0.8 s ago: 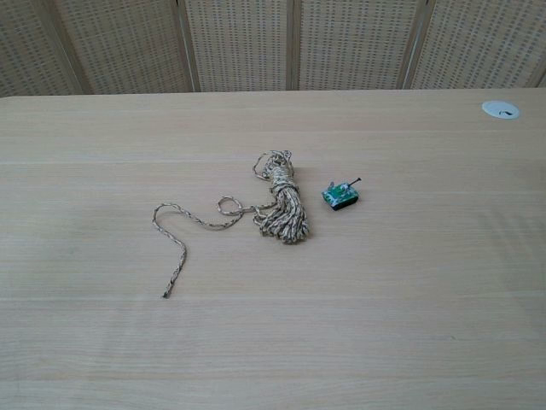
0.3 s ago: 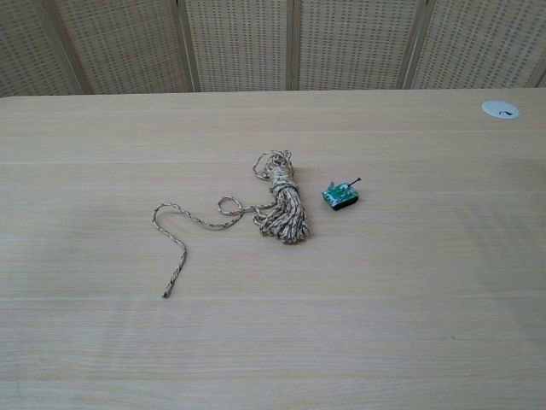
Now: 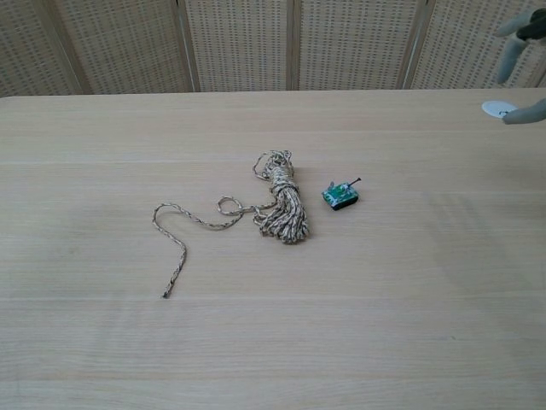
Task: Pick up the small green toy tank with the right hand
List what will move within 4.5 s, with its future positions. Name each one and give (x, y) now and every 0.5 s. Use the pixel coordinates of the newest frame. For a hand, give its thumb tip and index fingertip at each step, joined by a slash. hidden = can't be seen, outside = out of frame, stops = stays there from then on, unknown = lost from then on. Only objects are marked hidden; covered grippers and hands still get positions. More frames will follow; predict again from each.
small green toy tank: (340, 196) (340, 196) (340, 196) (340, 196) (340, 196) (340, 196) (338, 196) (344, 186) (359, 136) (366, 41)
right robot hand: (504, 120)/(501, 81) (421, 146)/(407, 105) (375, 179)/(360, 140) (361, 196)/(345, 159) (351, 210)/(335, 176) (353, 214)/(342, 186) (343, 212)/(337, 187) (341, 202)/(345, 176) (354, 153)/(361, 126) (357, 62)/(370, 27)

